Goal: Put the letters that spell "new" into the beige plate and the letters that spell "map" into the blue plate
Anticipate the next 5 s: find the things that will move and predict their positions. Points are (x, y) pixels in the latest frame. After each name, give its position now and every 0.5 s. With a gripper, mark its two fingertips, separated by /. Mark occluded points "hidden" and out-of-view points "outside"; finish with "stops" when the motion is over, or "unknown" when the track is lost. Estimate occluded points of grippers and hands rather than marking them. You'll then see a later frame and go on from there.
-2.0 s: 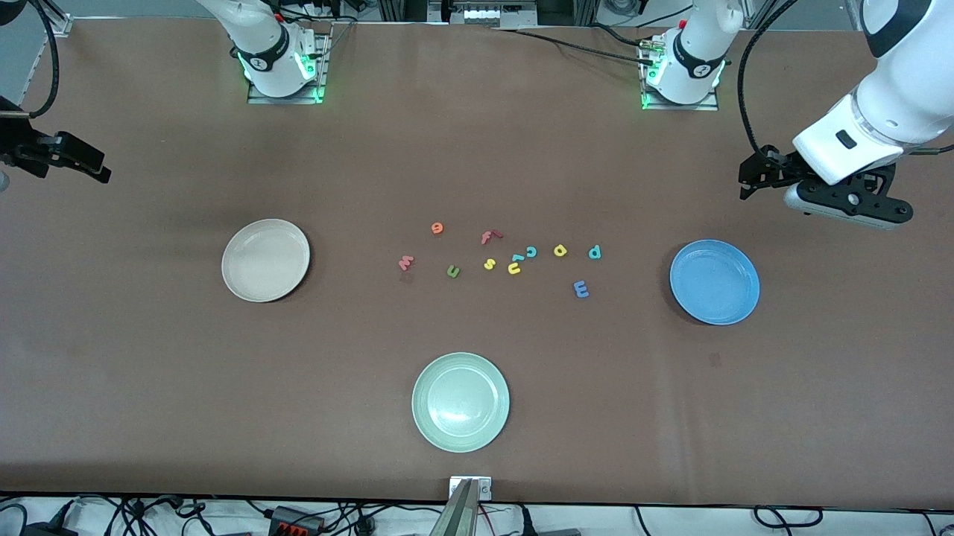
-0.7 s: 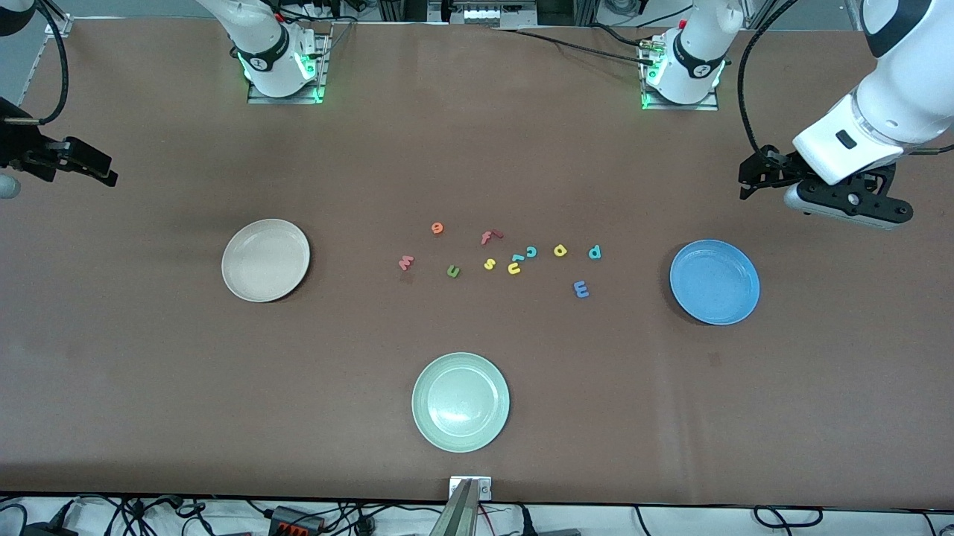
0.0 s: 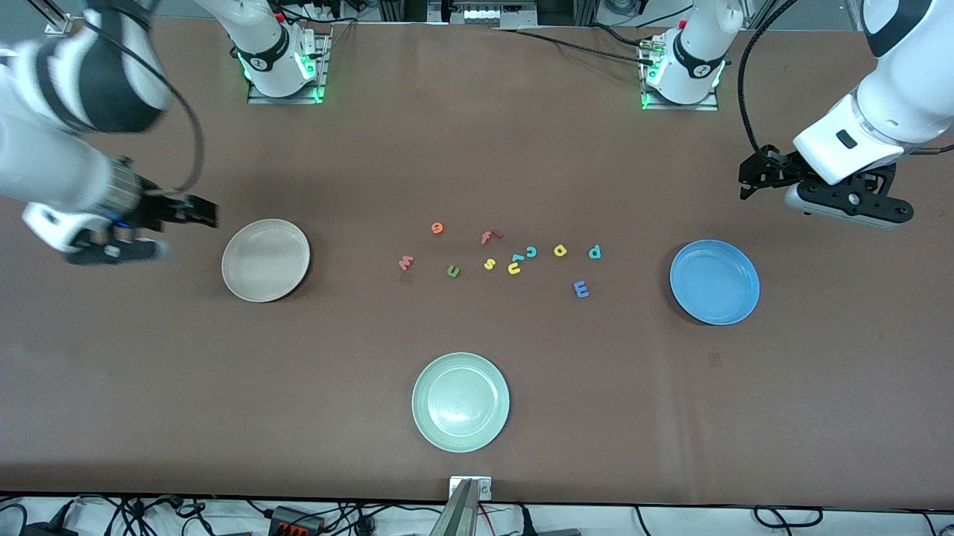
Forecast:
robot's left gripper: (744, 196)/(802, 209) (728, 185)/(783, 200) (647, 247)/(696, 255) (590, 282)/(632, 280) (556, 283)/(593, 278) (566, 288)/(600, 283) (571, 289)/(588, 286) (576, 291)/(587, 289) (644, 286)/(657, 285) (709, 285)/(721, 286) (690, 281)/(720, 285)
robot's right gripper: (160, 226)/(210, 222) (271, 258)/(316, 251) (338, 261)/(379, 266) (379, 258)/(414, 271) (392, 253)/(420, 266) (396, 255)/(416, 266) (401, 260)/(412, 266) (376, 268)/(386, 273) (265, 265)/(275, 268) (271, 252)/(281, 254) (267, 256)/(298, 262)

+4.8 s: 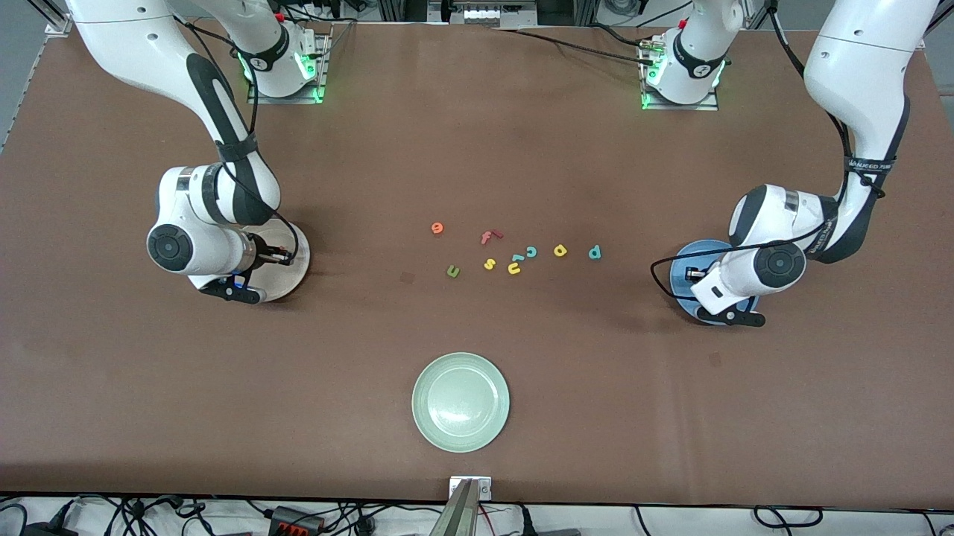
teal letter p: (595, 252) (595, 252) hidden hidden hidden hidden hidden hidden hidden (686, 264) (686, 264)
robot's left gripper: (697, 280)/(717, 282) (637, 262)/(679, 268) (579, 247)/(617, 248) (579, 248)/(605, 249) (590, 251)/(601, 252) (613, 255)/(624, 255) (691, 264)/(704, 266) (684, 258)/(704, 261) (640, 261)/(681, 271) (548, 246)/(585, 239) (552, 254)/(586, 244)
robot's right gripper: (266, 252)/(288, 257) (321, 253)/(361, 253) (388, 238)/(426, 232) (411, 235)/(443, 229) (417, 232)/(444, 227) (425, 232)/(436, 230) (368, 258)/(379, 258) (276, 251)/(288, 252) (235, 252)/(247, 252) (241, 254)/(256, 255) (247, 269)/(288, 269)

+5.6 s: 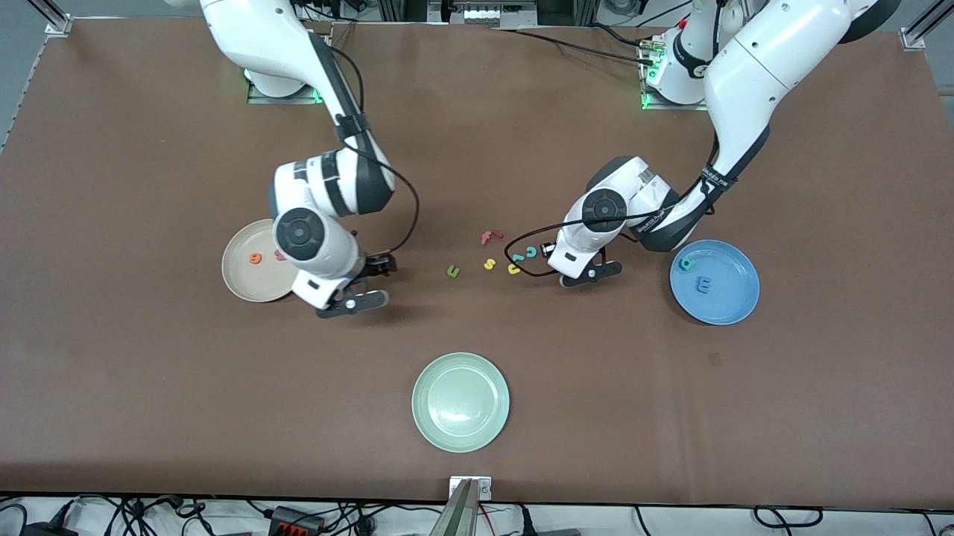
green letter n: (453, 271) (453, 271) (453, 271) (453, 271) hidden hidden hidden (437, 311) stops
robot's left gripper: (555, 254)/(573, 248) (556, 253)/(568, 250) (592, 257)/(604, 255) (674, 266)/(689, 267) (722, 273)/(735, 276) (707, 270)/(738, 277) (727, 282)/(775, 293) (763, 263)/(822, 275) (761, 241)/(820, 250) (766, 227)/(827, 229) (781, 214)/(841, 214)
robot's right gripper: (347, 281)/(383, 273) (390, 273)/(421, 269) (415, 269)/(440, 274) (439, 266)/(461, 271) (444, 265)/(464, 269) (448, 265)/(462, 268) (444, 276)/(450, 277) (415, 274)/(420, 275) (418, 271)/(423, 273) (409, 285)/(434, 291) (414, 299)/(448, 302)

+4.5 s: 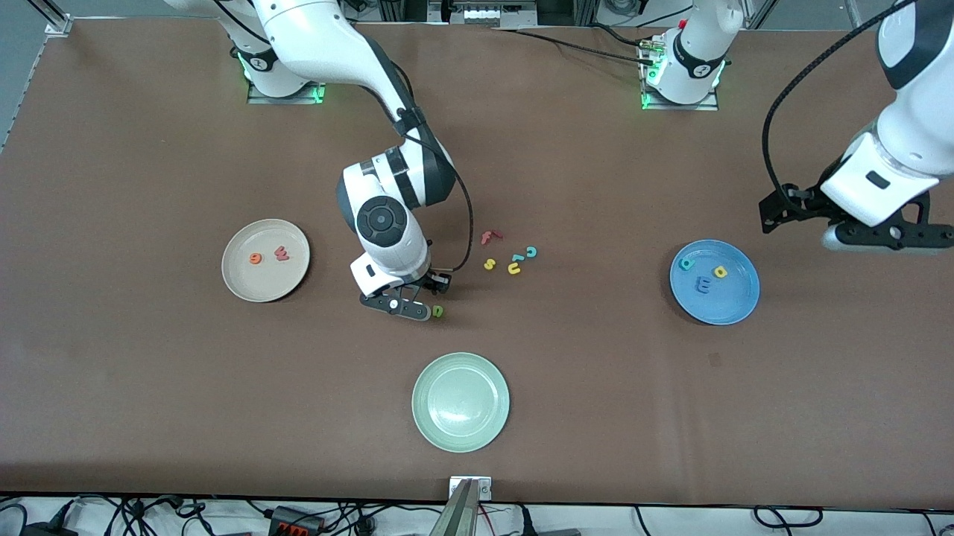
robot's left gripper: (766, 229)/(827, 231) (781, 214)/(841, 214) (774, 214)/(834, 214) (772, 214)/(832, 215) (765, 213)/(823, 214) (765, 213)/(823, 214) (764, 213)/(822, 214) (757, 211)/(816, 213) (747, 208)/(806, 211) stops
robot's right gripper: (409, 284)/(433, 290) (414, 298)/(448, 302) (420, 300)/(451, 302) (426, 303)/(448, 305) (427, 306)/(443, 307) (431, 307)/(441, 308) (425, 301)/(435, 301) (415, 299)/(425, 299) (367, 287)/(377, 288) (342, 273)/(353, 272) (337, 270)/(348, 267)

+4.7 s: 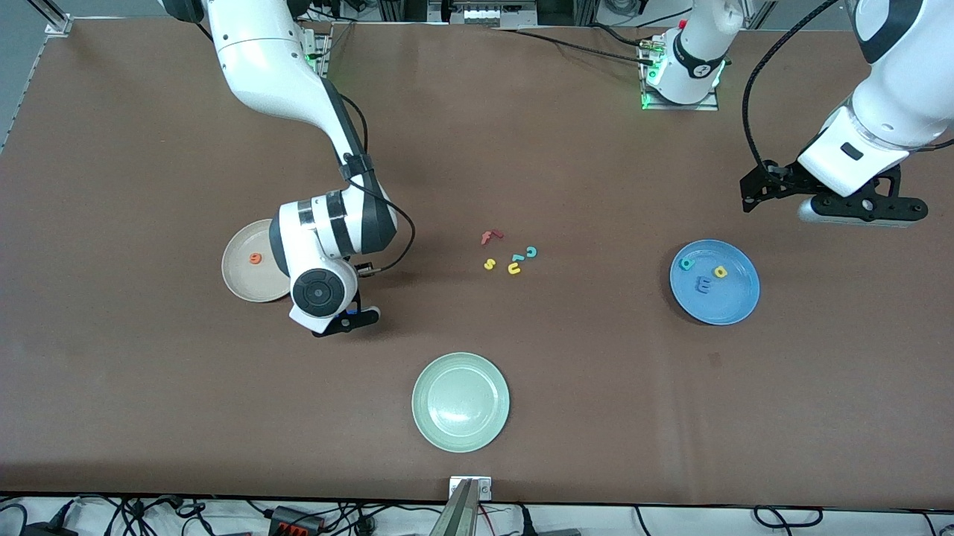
robot's right gripper: (337, 275)/(347, 272) (335, 264)/(346, 261) (332, 234)/(343, 231) (331, 232)/(342, 230) (294, 242)/(305, 241) (280, 243)/(290, 243) (276, 242)/(297, 242) (239, 262)/(282, 265) (195, 265)/(242, 270) (148, 262)/(201, 265) (37, 224)/(93, 229)

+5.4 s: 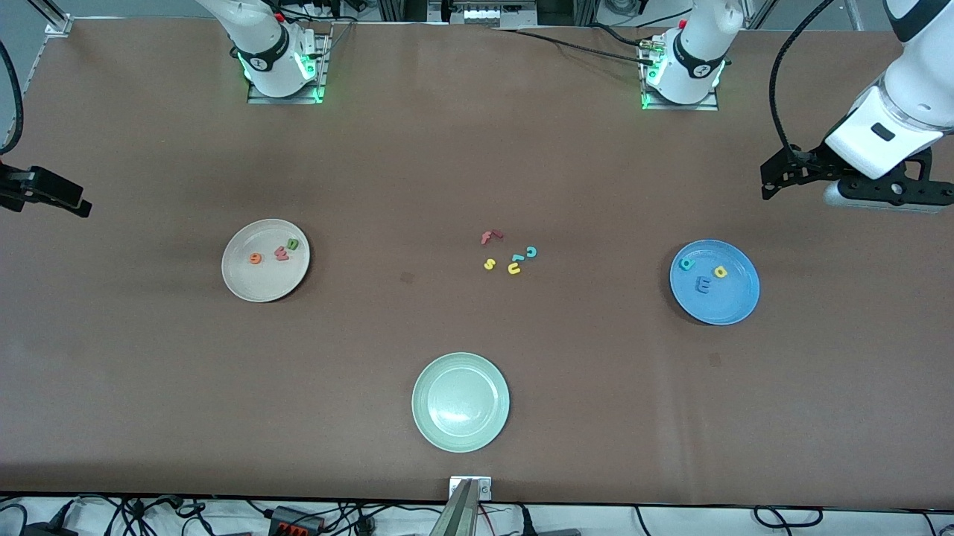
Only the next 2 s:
robot's right gripper: (27, 206)/(88, 211) (41, 180)/(100, 185) (50, 153)/(108, 157) (63, 150)/(119, 154) (64, 150)/(120, 154)

